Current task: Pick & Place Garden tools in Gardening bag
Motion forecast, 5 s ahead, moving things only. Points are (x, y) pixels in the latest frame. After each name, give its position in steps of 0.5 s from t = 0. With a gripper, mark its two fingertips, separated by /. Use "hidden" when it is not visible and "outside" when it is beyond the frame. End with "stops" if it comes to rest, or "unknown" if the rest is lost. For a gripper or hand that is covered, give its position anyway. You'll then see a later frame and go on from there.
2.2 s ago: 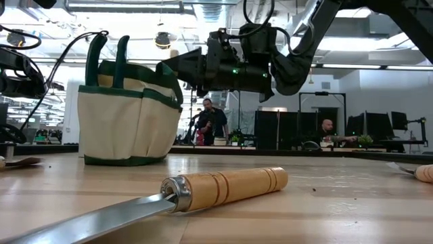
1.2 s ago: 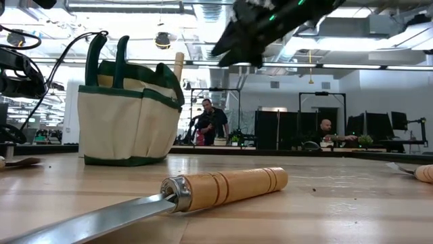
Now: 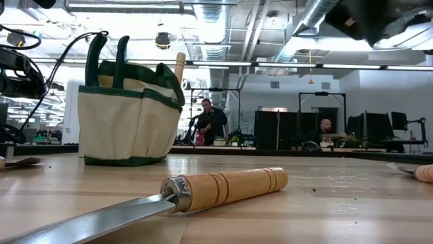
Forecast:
wooden-handled trowel: (421, 172) (421, 172) (421, 172) (421, 172) (421, 172) (428, 169) (292, 73) (185, 20) (177, 22) (179, 45) (179, 49)
robot's right gripper: (429, 8)/(369, 45) outside/(405, 108) outside/(406, 138) outside/(416, 163) outside/(431, 183) outside (273, 77)/(268, 77) outside outside (181, 5)/(184, 9) (178, 6)/(181, 10)

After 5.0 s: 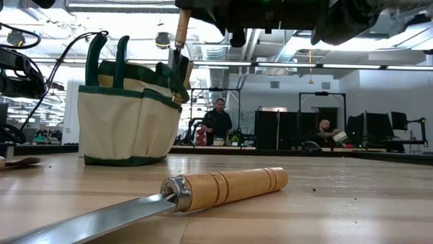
wooden-handled trowel: (179, 49) (175, 61) (171, 74) (166, 87) (168, 89) (170, 92) stops
robot's right gripper: (178, 6)/(181, 10) (174, 11)/(176, 15) (168, 42)/(171, 45) (162, 53)/(165, 56) (159, 55)/(167, 60) (163, 11)/(178, 28) outside/(206, 14) (206, 4)/(215, 17) (206, 7)/(216, 21) (227, 15)/(228, 31) outside/(245, 2)

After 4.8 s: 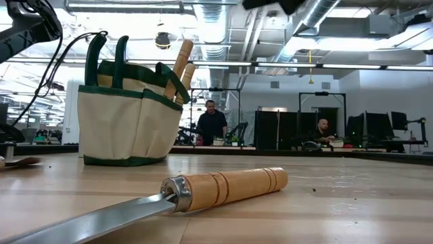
robot's right gripper: outside/(242, 8) (263, 5)/(259, 32) outside/(242, 42) (266, 50)/(228, 74) (284, 61)/(242, 83) (300, 72)/(256, 90) (299, 71)/(257, 90) (309, 65)/(263, 88) (314, 64)/(266, 88) (314, 66)/(269, 90) (309, 69)/(267, 91)

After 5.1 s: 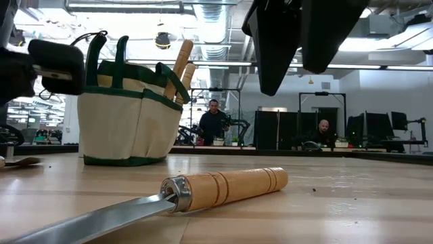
wooden-handled hand spade: (11, 163) (11, 163) hidden (32, 9) hidden (101, 34) (107, 58) (110, 63) (116, 73) hidden hidden
robot's left gripper: outside outside outside outside outside outside (116, 30)/(114, 28) (122, 39)/(119, 37) (133, 47)/(130, 45) (139, 63)/(133, 58) (144, 65)/(133, 52)
robot's right gripper: (308, 70)/(267, 91) (308, 69)/(269, 92) (304, 67)/(269, 92) (295, 61)/(264, 90) (272, 62)/(248, 89) (257, 68)/(240, 92) (223, 65)/(219, 91) (218, 65)/(216, 91) (217, 65)/(216, 91) (217, 66)/(216, 91) (222, 61)/(219, 89)

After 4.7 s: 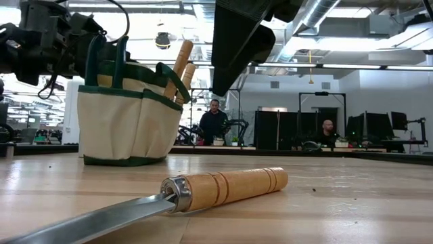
wooden-handled steel weeder: (152, 205) (152, 205) (152, 205) (152, 205) (148, 204) (155, 160) (204, 36) (225, 40) (214, 69) (195, 86) (189, 92)
robot's left gripper: (140, 66)/(132, 58) (148, 58)/(137, 43) (158, 16)/outside outside outside outside outside stops
robot's right gripper: (217, 66)/(216, 91) (227, 60)/(222, 88) (252, 41)/(228, 73) (246, 85)/(208, 98) (258, 208)/(204, 187) (220, 203)/(214, 200) (249, 10)/(242, 17) (228, 20)/(228, 20) (219, 73)/(219, 72) (206, 86)/(205, 84) (197, 93)/(196, 91)

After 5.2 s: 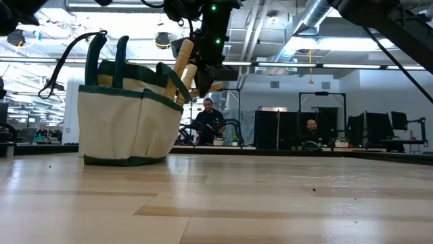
wooden-handled steel weeder: (190, 95) (191, 95) (194, 88) (200, 59) (198, 35) (183, 16) (174, 5) (170, 3) (168, 4) (166, 1) (169, 1)
robot's left gripper: outside (144, 16)/(143, 9) (159, 47)/(158, 34) (176, 40)/(172, 22) (180, 23)/(172, 1) (182, 11)/outside (181, 5)/outside (182, 21)/outside (182, 14)/outside (185, 15)/outside (177, 4)/outside
robot's right gripper: (201, 94)/(199, 92) (203, 93)/(201, 91) (208, 88)/(206, 86) (218, 51)/(216, 49) (215, 39)/(212, 37) (200, 18)/(197, 15) (192, 10)/(189, 8) (191, 10)/(188, 7) (189, 13)/(186, 10) (185, 5)/(182, 3) (185, 5)/(182, 2)

